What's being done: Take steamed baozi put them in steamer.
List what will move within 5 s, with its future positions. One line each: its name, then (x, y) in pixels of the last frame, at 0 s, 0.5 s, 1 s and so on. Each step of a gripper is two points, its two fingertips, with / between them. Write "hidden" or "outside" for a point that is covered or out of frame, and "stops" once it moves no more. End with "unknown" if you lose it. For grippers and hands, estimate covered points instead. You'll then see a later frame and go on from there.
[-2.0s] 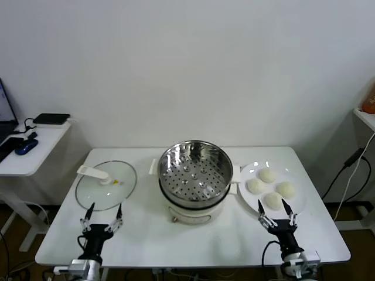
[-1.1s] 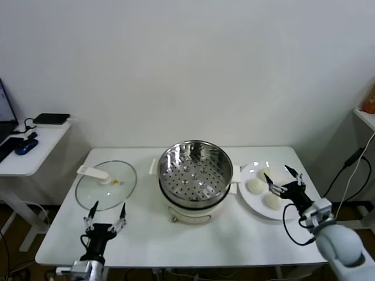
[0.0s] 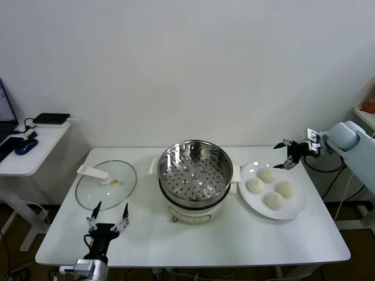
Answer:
white baozi: (267, 175) (267, 175) (267, 175) (267, 175) (267, 175) (267, 175) (268, 174) (265, 171) (251, 159) (237, 146) (222, 138)
robot's right gripper: (278, 150)/(278, 168) (278, 154)/(281, 172) (272, 160)/(276, 177) (271, 163)/(275, 180) (268, 166)/(271, 183) (268, 167)/(271, 183) (268, 168)/(270, 181) (268, 163)/(273, 176) (260, 142)/(269, 155) (238, 128)/(251, 140) (207, 134)/(222, 144)

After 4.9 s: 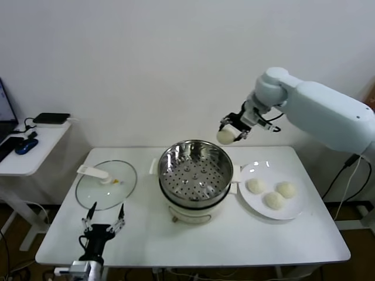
white baozi: (226, 136) (209, 146) (196, 155) (196, 156) stops
robot's right gripper: (213, 131)/(228, 142) (190, 146)/(206, 153) (189, 150)/(205, 155) (189, 153)/(205, 157) (187, 153)/(207, 159) (192, 147)/(213, 153) (226, 134)/(241, 152) (261, 148)/(269, 168) (264, 161)/(270, 180) (260, 171)/(264, 189) (257, 174)/(260, 191)

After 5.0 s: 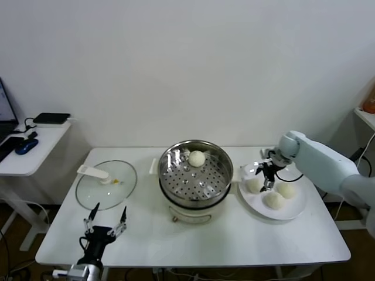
white baozi: (255, 186) (255, 186) (255, 186) (255, 184) (257, 171) (244, 153) (222, 143) (195, 153) (182, 164) (176, 171) (175, 173)
robot's right gripper: (257, 174)/(260, 191) (256, 176)/(259, 193) (256, 177)/(259, 193) (256, 177)/(258, 191) (258, 162)/(260, 177) (246, 142)/(250, 157) (218, 135)/(222, 151) (192, 147)/(196, 163) (178, 158)/(181, 174) (175, 163)/(178, 179) (176, 163)/(180, 181)

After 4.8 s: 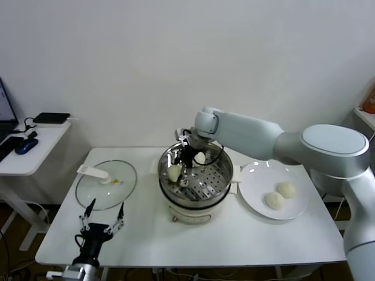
white baozi: (274, 200) (274, 200) (274, 200) (274, 200) (274, 200) (274, 200) (274, 200) (274, 200) (274, 200) (274, 198) (263, 171)
robot's right gripper: (176, 165)/(179, 181) (178, 161)/(182, 179) (202, 149)/(209, 169) (251, 157)/(262, 178) (279, 174)/(290, 194) (278, 184)/(288, 203) (273, 187)/(283, 206) (271, 190)/(280, 208) (271, 191)/(279, 207) (271, 189)/(279, 204) (265, 167)/(277, 182)

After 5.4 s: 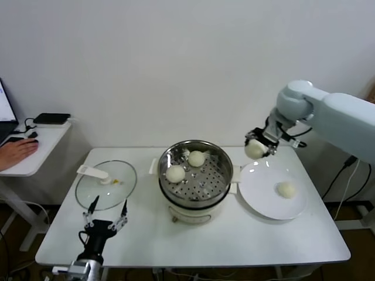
white baozi: (254, 149) (219, 154) (201, 168) (193, 187) (193, 191) stops
robot's left gripper: (99, 193)/(126, 197) (97, 193)/(125, 196) (95, 195)/(123, 198) (98, 196)/(125, 199) (99, 196)/(126, 200) (99, 196)/(126, 200) (100, 196)/(127, 200) (102, 194)/(129, 198) (110, 188)/(136, 193) (113, 186)/(139, 191) (113, 190)/(139, 195)
robot's right gripper: (245, 144)/(262, 155) (208, 144)/(228, 149) (183, 168)/(204, 170) (183, 183)/(203, 184) (183, 189)/(203, 189) (181, 189)/(203, 190) (180, 183)/(204, 185) (198, 156)/(221, 166) (257, 143)/(271, 163) (288, 159)/(298, 179) (292, 172)/(301, 191)

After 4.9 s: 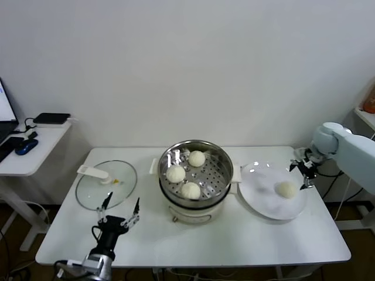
white baozi: (286, 189) (286, 189) (286, 189) (285, 189) (283, 179) (278, 163) (261, 150) (231, 145) (216, 154) (214, 167) (216, 170)
robot's right gripper: (292, 169)/(301, 188) (291, 176)/(298, 195) (286, 178)/(292, 196) (285, 180)/(290, 197) (285, 180)/(290, 195) (283, 163)/(288, 178) (263, 138)/(266, 154) (230, 129)/(233, 145) (215, 147)/(217, 163) (215, 160)/(217, 176) (215, 163)/(218, 178)

